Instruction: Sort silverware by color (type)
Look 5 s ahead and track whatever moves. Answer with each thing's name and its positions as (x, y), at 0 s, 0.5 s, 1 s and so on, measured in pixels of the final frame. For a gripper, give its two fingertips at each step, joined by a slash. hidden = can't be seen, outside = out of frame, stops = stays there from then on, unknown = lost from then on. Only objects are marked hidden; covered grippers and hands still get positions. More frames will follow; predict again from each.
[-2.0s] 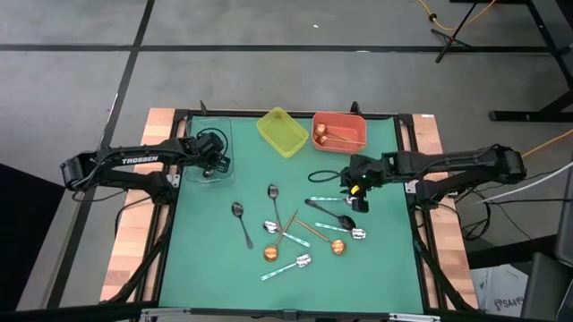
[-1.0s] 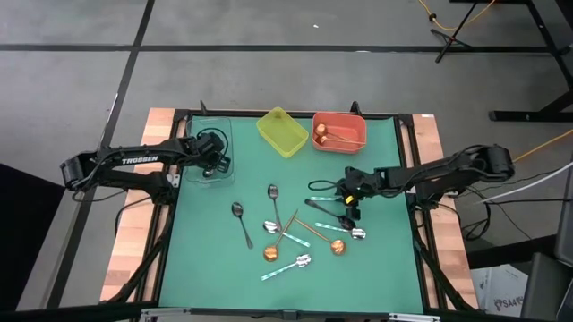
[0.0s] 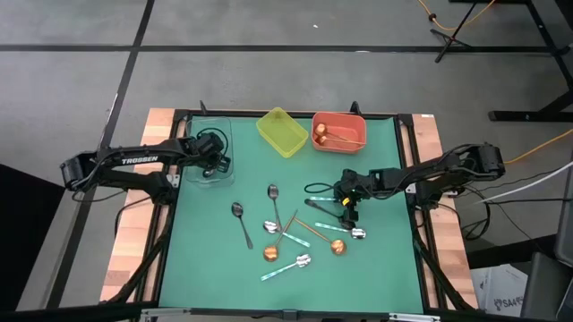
silver spoon with green patterned handle: (335, 199) (335, 199) (312, 191) (293, 159) (285, 138) (283, 124) (284, 129) (285, 131) (284, 134) stops
robot's right gripper: (335, 201)/(335, 200) (333, 202)/(333, 202) (311, 191)/(311, 191) (291, 161)/(291, 161) (280, 127)/(280, 127) (282, 124)/(282, 124) (282, 130)/(283, 129) stops

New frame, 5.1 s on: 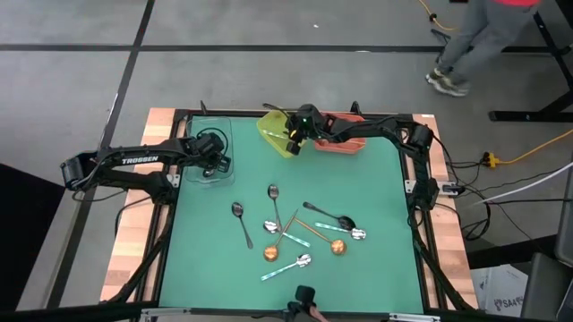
dark gray spoon: (242, 224) (242, 224) (242, 224) (242, 224) (242, 224) (242, 224) (242, 224) (242, 224) (248, 224) (265, 216) (287, 200)
robot's left gripper: (214, 158)/(218, 160) (227, 143)/(231, 145) (255, 160)/(256, 165) (255, 218)/(253, 223) (257, 230)/(254, 235) (248, 226)/(245, 230) (244, 220)/(241, 224) (243, 221)/(242, 223) (243, 222)/(243, 222) (258, 225)/(258, 225) (283, 207)/(283, 207)
robot's right gripper: (284, 132)/(286, 128) (295, 122)/(297, 118) (311, 141)/(311, 136) (315, 176)/(314, 171) (315, 193)/(313, 188) (315, 196)/(314, 190) (315, 196)/(314, 190) (316, 194)/(315, 188) (331, 194)/(330, 188) (345, 185)/(344, 179) (351, 189)/(351, 183)

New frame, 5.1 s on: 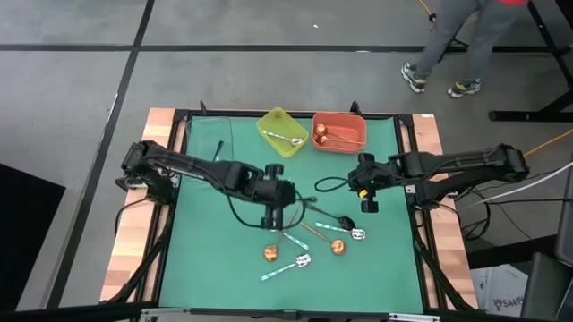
dark gray spoon: (291, 197) (288, 163) (258, 133) (238, 132) (230, 135) (228, 140) (226, 146) (225, 152) (223, 157) stops
robot's left gripper: (288, 199)/(288, 199) (287, 161)/(287, 161) (250, 130)/(250, 130) (225, 124)/(225, 124) (223, 134)/(223, 134) (222, 135)/(222, 135) (218, 134)/(218, 134) (212, 147)/(212, 147) (211, 154)/(211, 154) stops
robot's right gripper: (350, 190)/(350, 185) (344, 192)/(344, 187) (344, 192)/(344, 187) (342, 192)/(342, 187) stops

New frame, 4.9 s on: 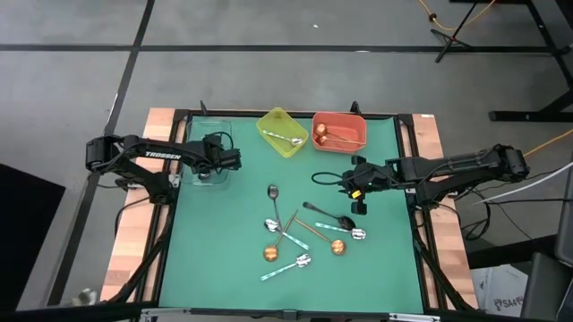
robot's left gripper: (213, 155)/(213, 155) (212, 155)/(214, 155) (211, 154)/(216, 156) (212, 154)/(217, 155) (220, 147)/(226, 148) (235, 140)/(241, 142) (251, 158)/(256, 161) (256, 172)/(261, 176) stops
robot's right gripper: (338, 191)/(339, 186) (338, 191)/(339, 186) (338, 191)/(339, 186) (338, 191)/(339, 186) (339, 193)/(339, 188) (337, 199)/(336, 194) (334, 211)/(334, 206) (334, 226)/(334, 221) (334, 230)/(334, 225) stops

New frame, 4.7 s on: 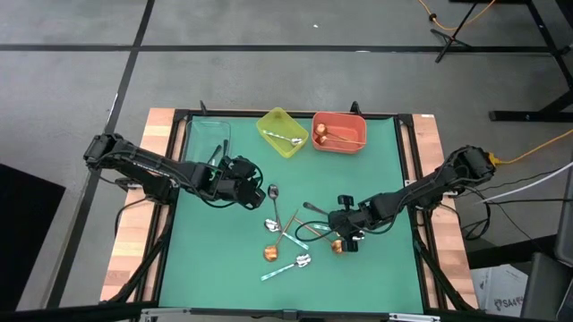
silver spoon with green patterned handle: (340, 232) (340, 232) (340, 232) (340, 231) (337, 227) (323, 211) (308, 188) (294, 148) (288, 132) stops
robot's right gripper: (333, 230)/(333, 225) (333, 232)/(333, 227) (334, 232)/(334, 227) (334, 232)/(334, 227) (333, 230)/(333, 230) (327, 229)/(327, 229) (304, 190)/(304, 189) (288, 144)/(288, 144) (279, 127)/(279, 127) (281, 133)/(281, 133) (284, 132)/(284, 131)

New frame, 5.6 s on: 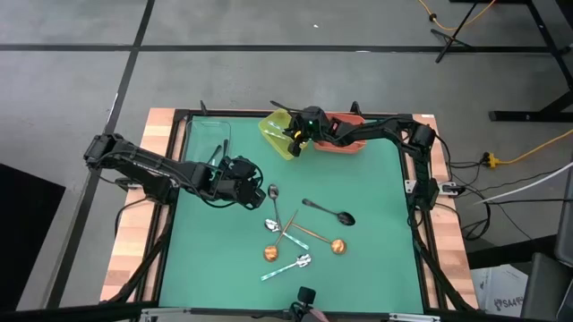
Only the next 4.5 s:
robot's left gripper: (257, 174)/(261, 178) (257, 174)/(261, 178) (257, 174)/(261, 178) (262, 177)/(265, 182) (282, 184)/(283, 190) (298, 190)/(297, 197) (301, 216)/(298, 222) (284, 200)/(281, 206) (279, 204)/(276, 208) (276, 204)/(273, 207)
robot's right gripper: (284, 132)/(284, 131) (284, 132)/(284, 131) (283, 134)/(285, 129) (283, 128)/(285, 122) (300, 127)/(302, 120) (317, 158)/(318, 150) (337, 200)/(336, 192) (336, 206)/(335, 198) (333, 210)/(332, 202) (333, 211)/(332, 203)

